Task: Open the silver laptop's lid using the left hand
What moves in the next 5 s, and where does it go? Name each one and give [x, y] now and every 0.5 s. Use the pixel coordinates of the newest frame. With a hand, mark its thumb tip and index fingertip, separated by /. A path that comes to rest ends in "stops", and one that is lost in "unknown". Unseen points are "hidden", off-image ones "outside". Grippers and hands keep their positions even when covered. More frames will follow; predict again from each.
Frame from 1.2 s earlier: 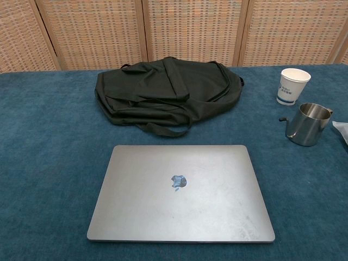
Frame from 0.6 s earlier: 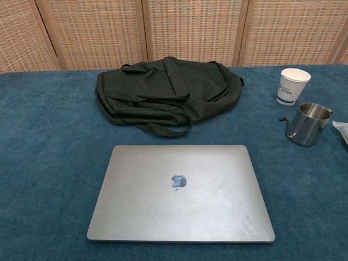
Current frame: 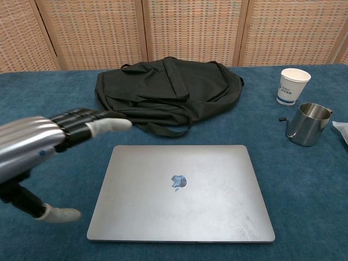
silver laptop: [181, 195] [181, 195] [181, 195] [181, 193] [184, 185] [185, 174] [185, 163] [183, 155] [180, 149] [180, 148] [180, 142]
left robot hand: [79, 215]/[130, 125] [147, 239]/[202, 158] [171, 250]/[226, 177] [181, 248]/[231, 181] [186, 227]/[228, 172] [187, 192]/[222, 143] [185, 143]/[214, 95] [176, 114]/[199, 68] [164, 98]/[187, 53] [163, 96]/[185, 52] [159, 86]/[178, 44]
right robot hand: outside outside outside outside outside outside outside [338, 158]/[287, 163] [299, 186]/[257, 191] [277, 201]/[241, 207] [276, 203]/[241, 210]

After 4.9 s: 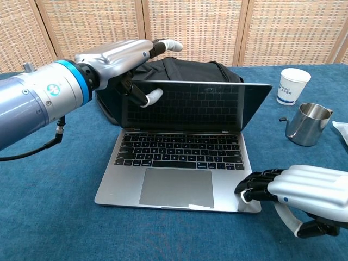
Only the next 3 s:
silver laptop: [180, 144] [180, 133] [180, 129] stops
left robot hand: [162, 91]/[181, 47] [149, 69]/[164, 29] [136, 57]/[147, 21] [126, 53]/[135, 19] [112, 34]/[122, 12] [92, 4]/[103, 0] outside
right robot hand: [277, 203]/[241, 210] [275, 202]/[240, 209] [269, 202]/[235, 210] [268, 203]/[238, 214] [275, 180]/[243, 195] [284, 144]/[246, 159] outside

